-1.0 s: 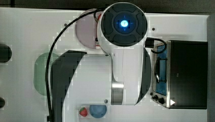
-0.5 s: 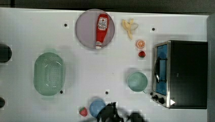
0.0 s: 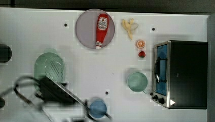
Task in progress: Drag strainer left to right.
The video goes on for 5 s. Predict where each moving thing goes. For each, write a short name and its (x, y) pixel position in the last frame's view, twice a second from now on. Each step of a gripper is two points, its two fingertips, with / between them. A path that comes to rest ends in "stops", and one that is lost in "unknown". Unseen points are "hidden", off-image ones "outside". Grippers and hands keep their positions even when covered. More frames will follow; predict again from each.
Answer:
green oval strainer: (49, 74) (49, 74) (49, 74) (50, 74) (50, 74) (58, 74) (67, 73) (76, 73) (87, 72) (98, 74) (110, 74)
gripper: (80, 104)/(59, 88) (56, 93)/(45, 79) (51, 86)/(46, 71) (53, 83)/(52, 69) (60, 83)/(59, 70) (65, 81)/(64, 68) (74, 80)/(74, 67) (87, 80)/(88, 66) (95, 79)/(97, 65) (105, 80)/(105, 67) (118, 80)/(118, 67)

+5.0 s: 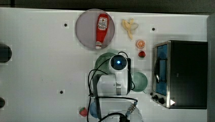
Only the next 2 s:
green oval strainer: (110, 74) (117, 74) (120, 74) stops
green mug: (137, 82) (140, 83) (142, 83) (142, 83) hidden
gripper: (117, 80)/(118, 67) (127, 81)/(128, 68) (122, 84)/(120, 71) (122, 76)/(116, 59) (129, 81)/(118, 60)

